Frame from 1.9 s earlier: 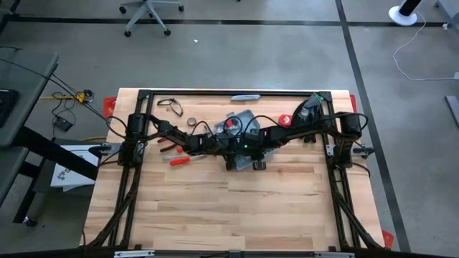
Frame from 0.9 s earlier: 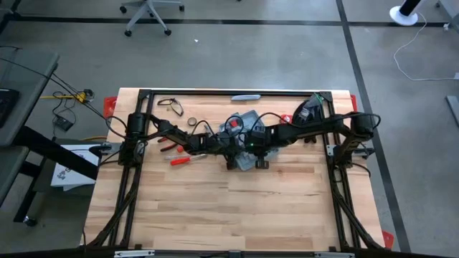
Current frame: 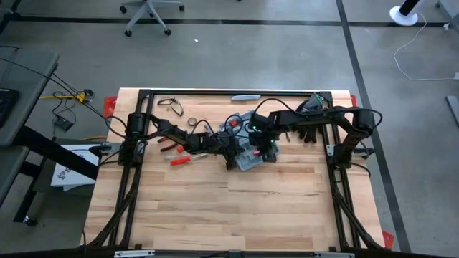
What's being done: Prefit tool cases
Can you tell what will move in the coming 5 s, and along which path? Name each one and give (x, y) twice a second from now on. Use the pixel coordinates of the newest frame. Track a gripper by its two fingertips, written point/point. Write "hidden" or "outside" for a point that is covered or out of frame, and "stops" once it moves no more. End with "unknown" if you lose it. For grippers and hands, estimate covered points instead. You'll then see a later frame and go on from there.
robot's right gripper: (259, 155)/(258, 151) (258, 155)/(257, 150) (259, 159)/(257, 154) (257, 159)/(256, 154) (258, 157)/(258, 156) (269, 142)/(269, 141) (281, 148)/(282, 147) (279, 148)/(281, 145) stops

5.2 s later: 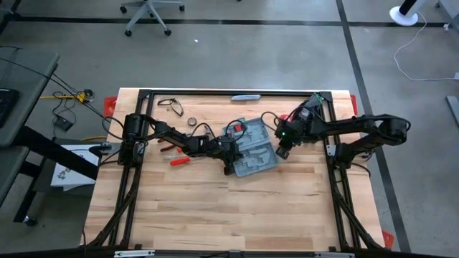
grey plastic tool case: (250, 147) (250, 147) (250, 147) (250, 147) (252, 148) (252, 147) (250, 141) (247, 139) (245, 139) (242, 136) (238, 133)
red hex key holder: hidden hidden hidden hidden hidden (290, 140) (287, 147) stops
robot's left gripper: (239, 159)/(239, 160) (239, 159)/(239, 160) (239, 159)/(239, 160) (239, 159)/(239, 160) (247, 158)/(247, 159) (266, 158)/(266, 158) (260, 149)/(260, 150) (266, 147)/(266, 148) (278, 144)/(278, 145) (281, 145)/(281, 145) (276, 148)/(276, 148)
robot's right gripper: (279, 144)/(281, 141) (281, 146)/(283, 143) (287, 138)/(289, 135) (292, 142)/(294, 139) (291, 136)/(292, 136) (295, 138)/(296, 138) (291, 151)/(291, 151) (292, 149)/(292, 149) stops

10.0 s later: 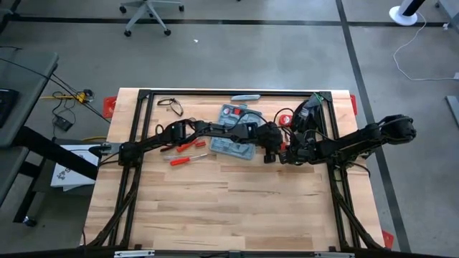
robot's left gripper: (279, 149)/(279, 149) (277, 148)/(277, 149) (277, 148)/(277, 151) (275, 145)/(275, 150) (274, 146)/(274, 146) (277, 147)/(277, 147) (279, 148)/(279, 148) (280, 149)/(280, 149) (278, 147)/(278, 147) (271, 143)/(271, 143) (254, 132)/(254, 132)
robot's right gripper: (286, 148)/(286, 148) (286, 148)/(286, 148) (286, 148)/(286, 148) (286, 148)/(286, 148) (286, 148)/(286, 148) (285, 148)/(285, 148) (284, 148)/(284, 148) (284, 148)/(284, 148) (287, 145)/(287, 145) (286, 141)/(286, 141) (278, 143)/(278, 143)

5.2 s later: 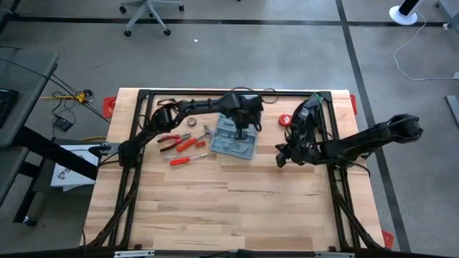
grey plastic tool case: (236, 133) (236, 133) (236, 133) (240, 141) (242, 168) (237, 170) (236, 170) (236, 172) (247, 170) stops
robot's left gripper: (245, 124)/(245, 124) (225, 118)/(225, 118) (224, 117)/(224, 117) (227, 132)/(227, 132) (233, 153)/(233, 153) (235, 145)/(235, 145) (241, 129)/(241, 129) (237, 135)/(237, 135) (229, 142)/(229, 142) (233, 141)/(233, 141) (236, 148)/(236, 148)
robot's right gripper: (276, 146)/(276, 146) (269, 152)/(269, 152) (263, 148)/(263, 148) (262, 147)/(262, 147) (263, 145)/(263, 145) (263, 155)/(263, 155) (257, 162)/(257, 162) (254, 161)/(254, 161) (254, 149)/(254, 149) (253, 149)/(253, 149) (249, 145)/(249, 145)

